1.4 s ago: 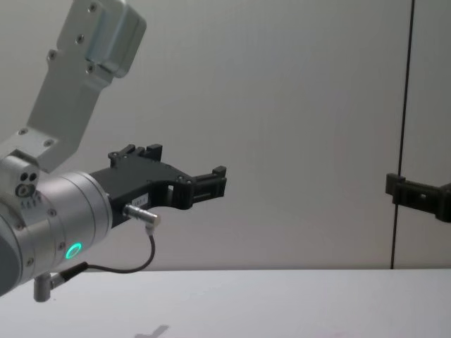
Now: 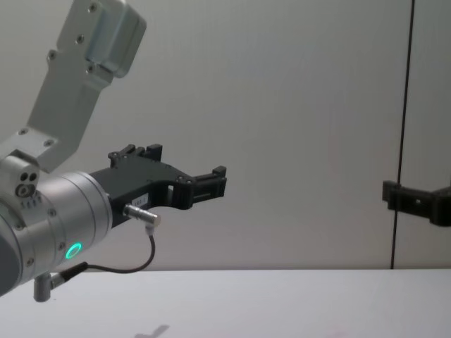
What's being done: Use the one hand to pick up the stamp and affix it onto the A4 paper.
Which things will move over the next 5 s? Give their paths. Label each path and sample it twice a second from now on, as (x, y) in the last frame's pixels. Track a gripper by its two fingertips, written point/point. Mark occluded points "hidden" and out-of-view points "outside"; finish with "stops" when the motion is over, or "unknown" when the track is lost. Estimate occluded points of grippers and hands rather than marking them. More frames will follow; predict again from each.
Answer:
wooden stamp: hidden hidden hidden hidden hidden hidden hidden hidden hidden (442, 286) (399, 300)

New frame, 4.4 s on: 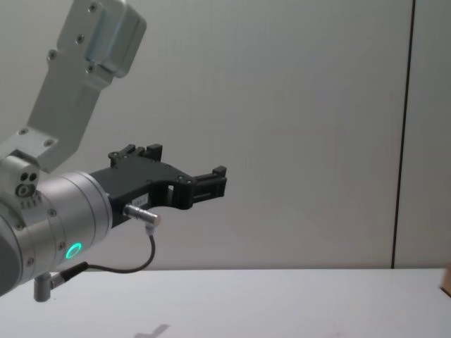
wooden stamp: (450, 283) (407, 297) (368, 311) (344, 330) hidden hidden hidden hidden (393, 237) hidden hidden
right gripper: outside outside (371, 301)/(391, 294) outside outside outside outside outside (392, 237)/(409, 230) outside outside

